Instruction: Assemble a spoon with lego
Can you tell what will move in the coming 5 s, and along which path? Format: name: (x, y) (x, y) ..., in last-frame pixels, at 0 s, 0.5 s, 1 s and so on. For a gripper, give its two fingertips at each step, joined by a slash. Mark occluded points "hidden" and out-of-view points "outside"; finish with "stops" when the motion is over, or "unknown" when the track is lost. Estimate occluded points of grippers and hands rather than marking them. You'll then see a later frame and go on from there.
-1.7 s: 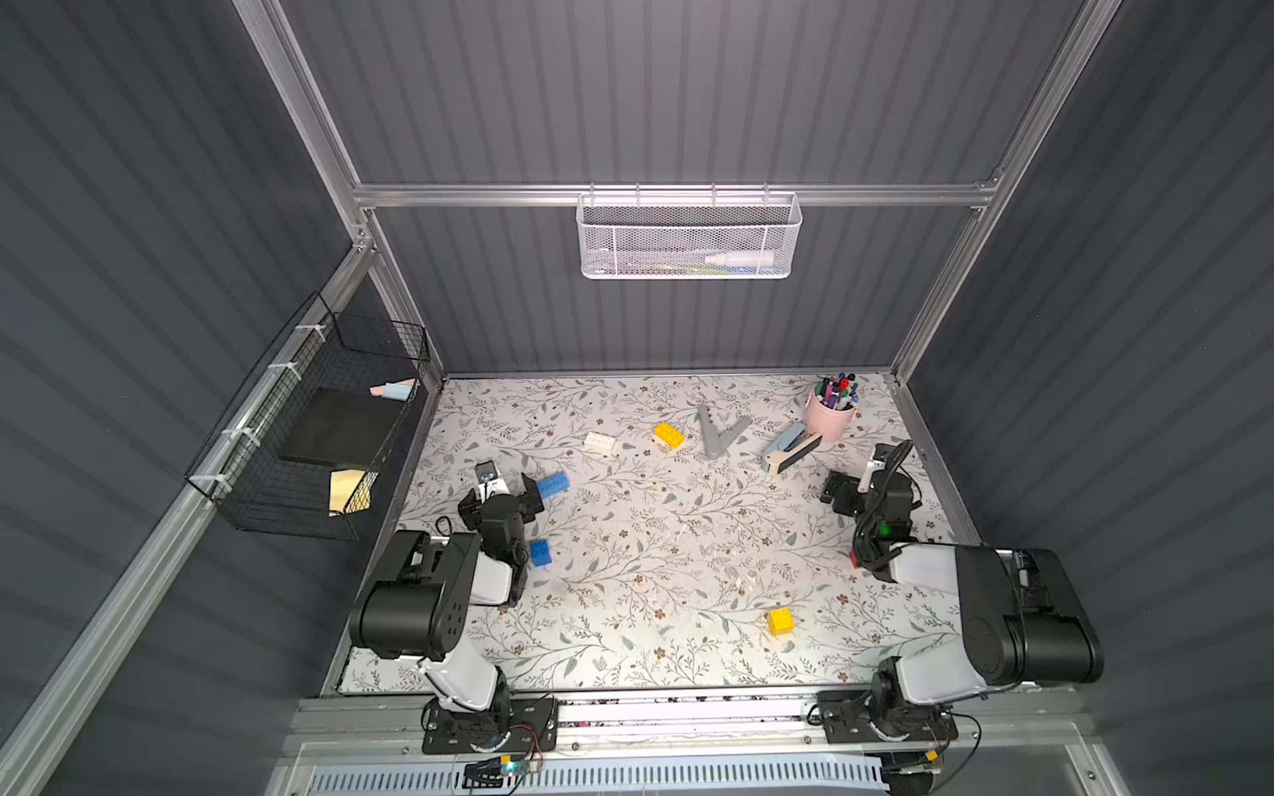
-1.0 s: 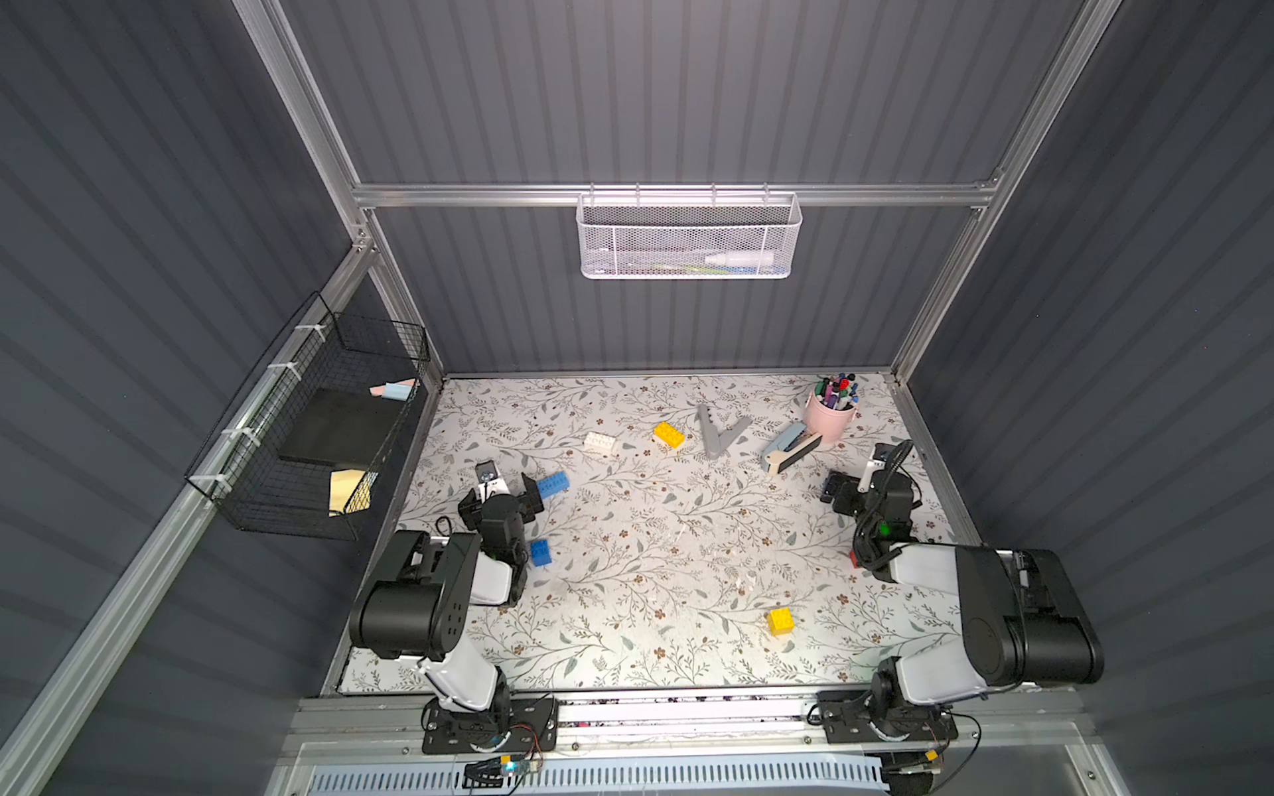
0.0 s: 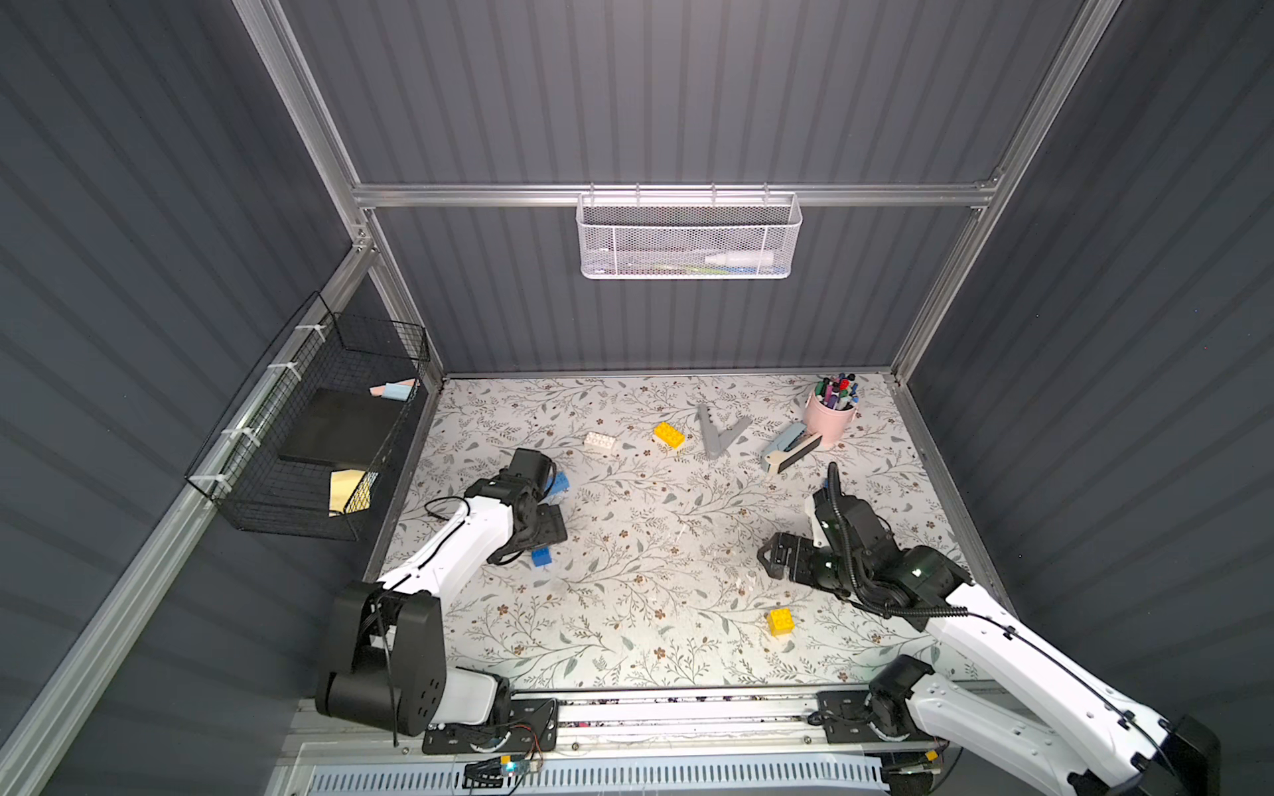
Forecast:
small yellow lego brick: (780, 621) (780, 621) (780, 621) (780, 621) (760, 601) (725, 568) stops
robot's left gripper: (504, 549)/(552, 534) (529, 560)/(560, 550) (537, 558)/(554, 554) (577, 565)/(595, 563) (615, 562)/(632, 562) (639, 563)/(657, 566) (710, 555)/(728, 562) stops
robot's right gripper: (758, 554)/(804, 566) (770, 577)/(812, 599) (786, 600)/(790, 604) (798, 630)/(799, 631) (752, 619)/(754, 620) (737, 593)/(739, 594) (785, 597)/(812, 618) (777, 595)/(809, 622) stops

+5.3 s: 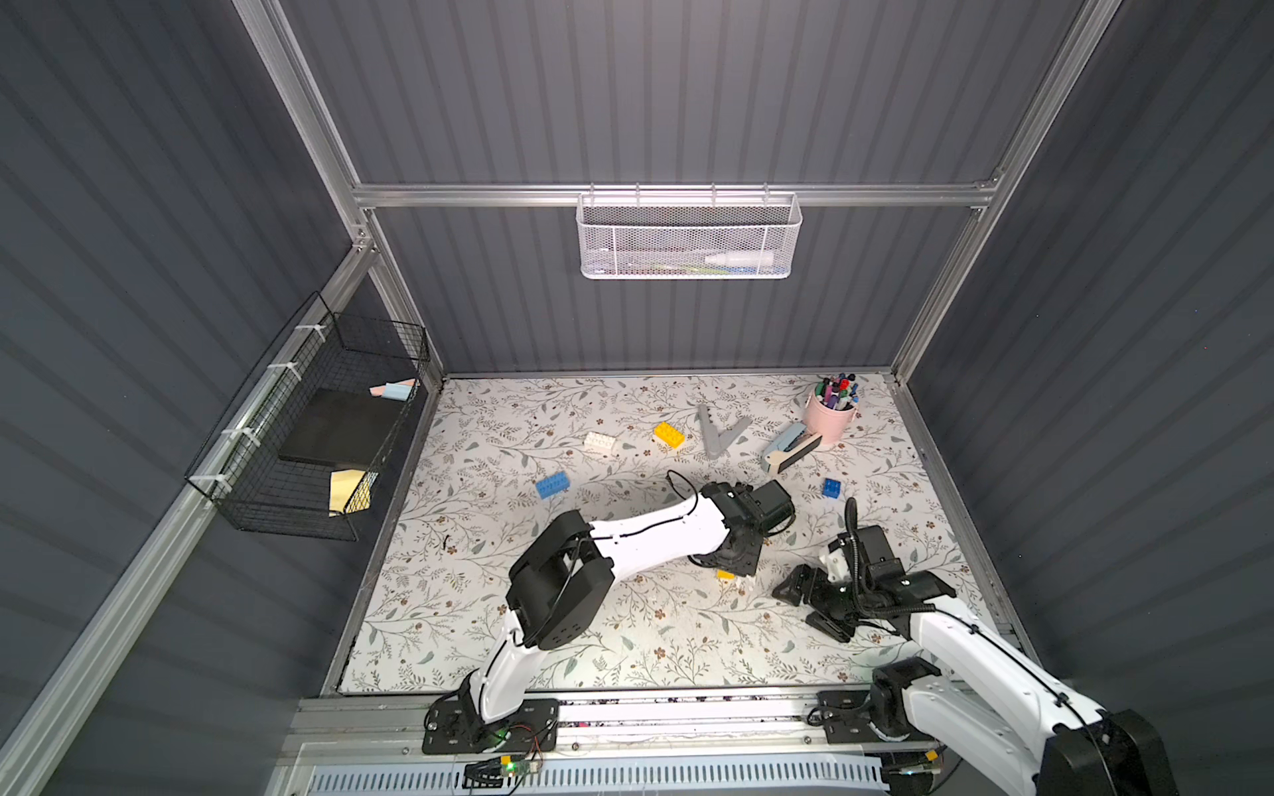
robot's left gripper: (719, 559)/(736, 564) (720, 559)/(738, 564) (724, 554)/(741, 559) (721, 556)/(739, 560) (719, 557)/(737, 560) (722, 556)/(740, 559) (724, 555)/(742, 559) (725, 554)/(742, 560) (716, 564)/(743, 572) (707, 540)/(760, 553) (569, 476)/(622, 467)

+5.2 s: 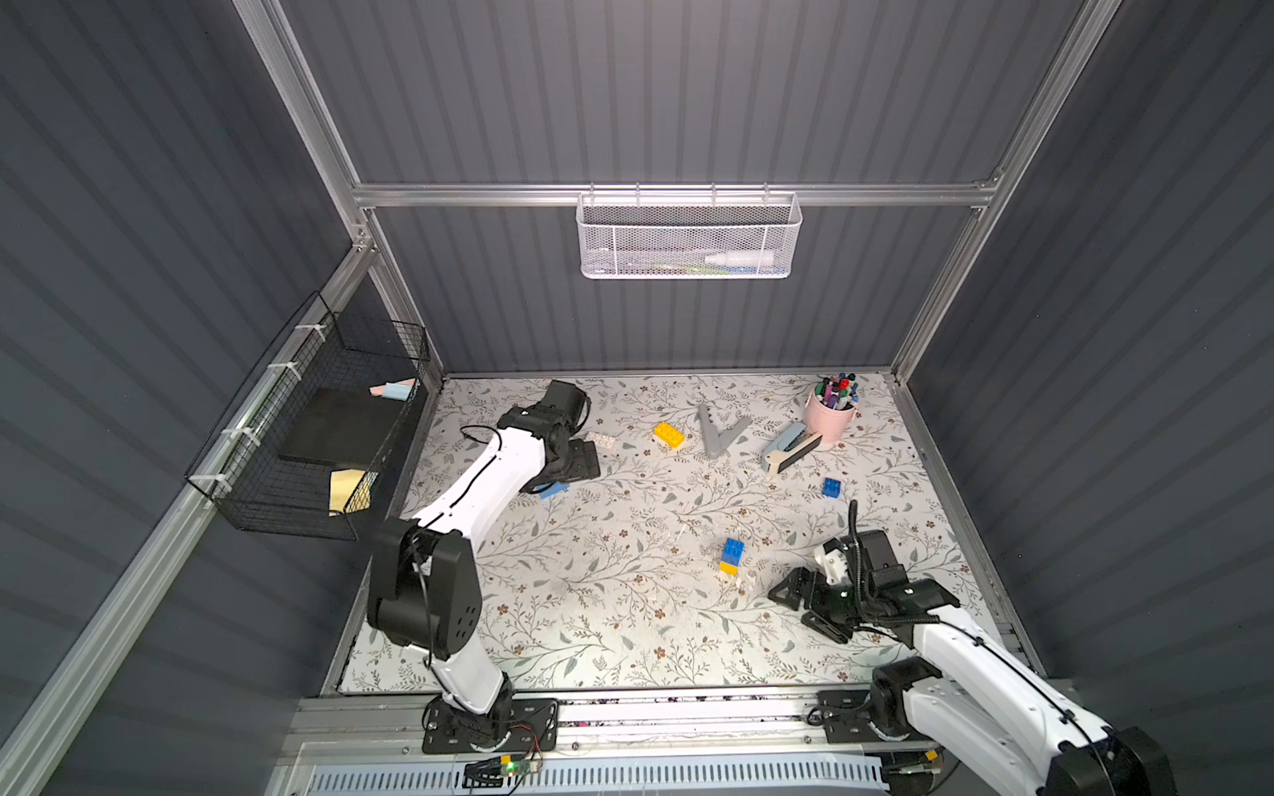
robot's left gripper: (538, 481)/(588, 471) (529, 498)/(576, 490) (532, 502)/(576, 487) (536, 496)/(576, 481) (533, 492)/(573, 477) (539, 491)/(569, 481) (592, 477)/(625, 478) (702, 516)/(734, 534) (719, 536)/(751, 555) stops

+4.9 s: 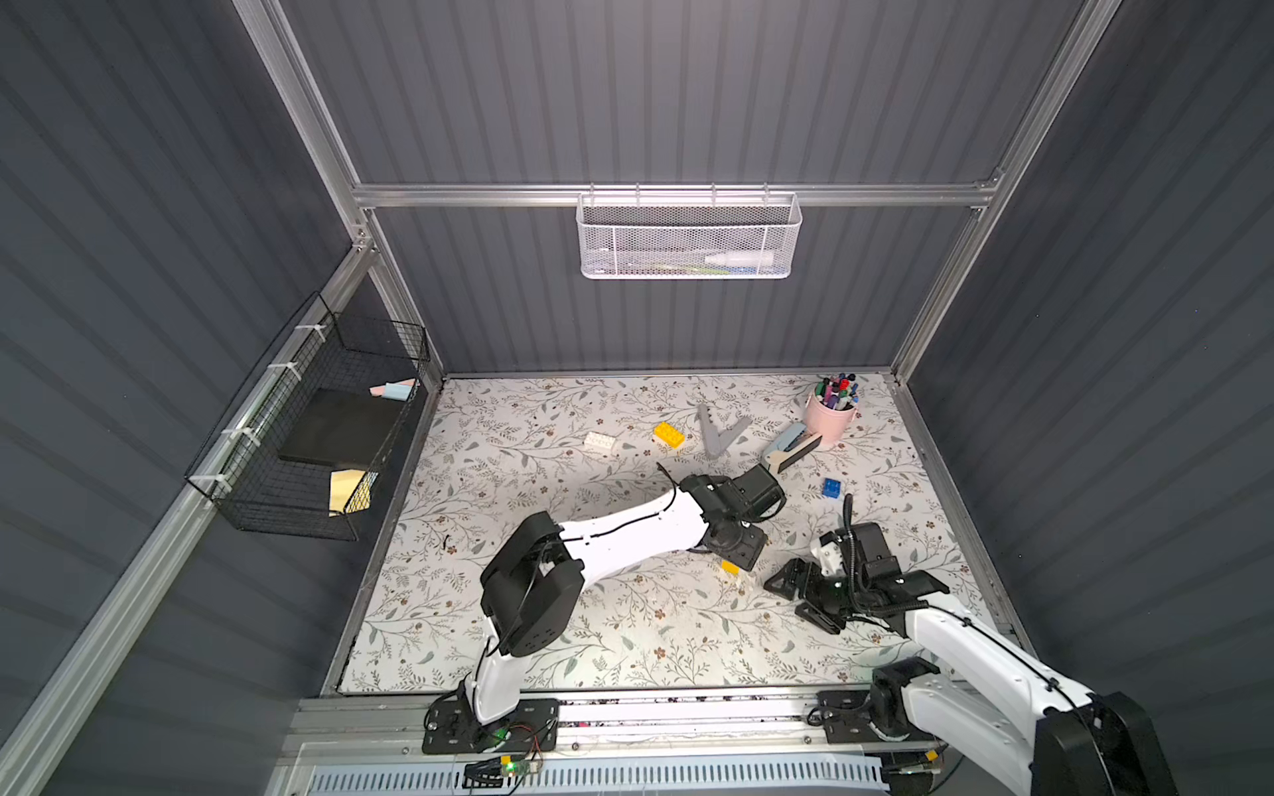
robot's left gripper: (719, 537)/(751, 555) (720, 538)/(753, 557) (718, 538)/(751, 554) (723, 543)/(757, 558) (725, 542)/(759, 556) (725, 542)/(759, 557) (722, 545)/(759, 562) (707, 555)/(755, 578) (705, 502)/(759, 521) (638, 441)/(677, 458) (649, 421)/(683, 441)

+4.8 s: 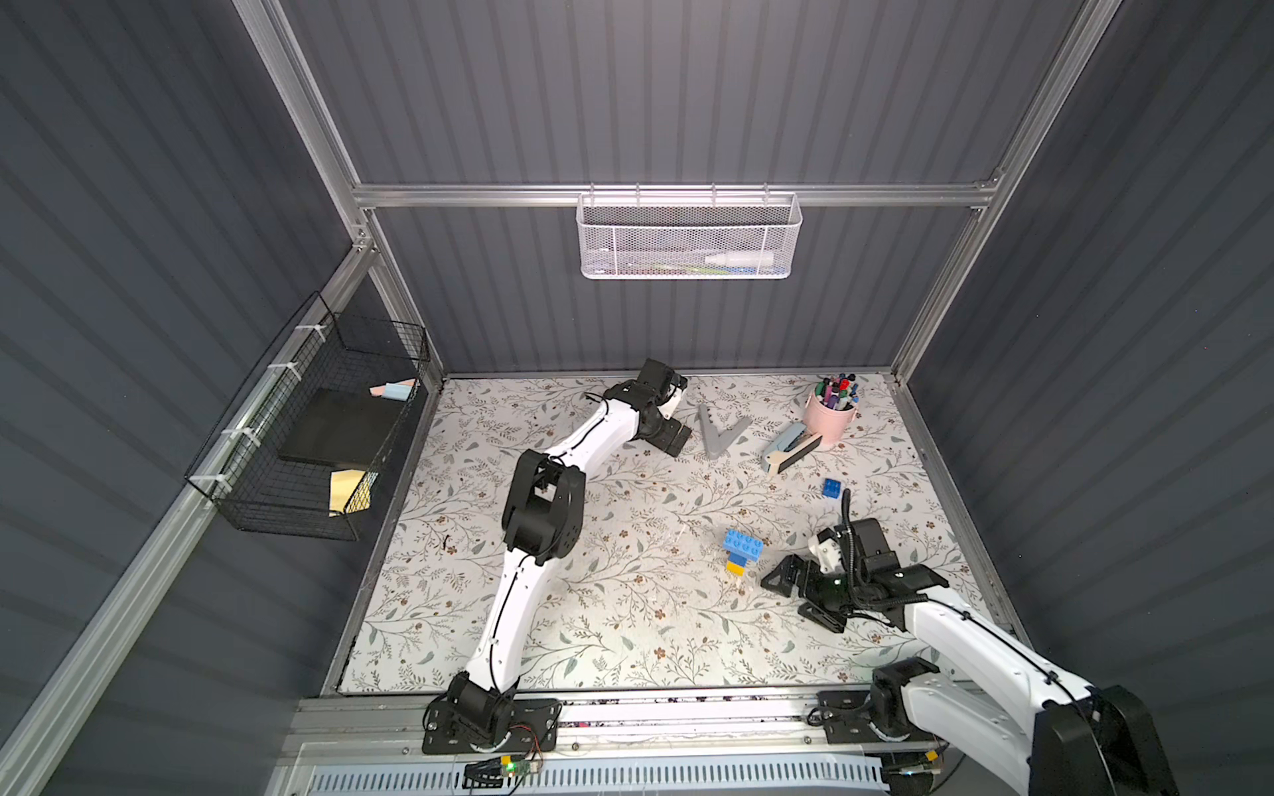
robot's left gripper: (646, 423)/(682, 443) (650, 430)/(683, 451) (654, 426)/(683, 444) (657, 427)/(680, 441) (647, 425)/(675, 437) (719, 495)/(753, 512) (719, 520)/(754, 536) stops

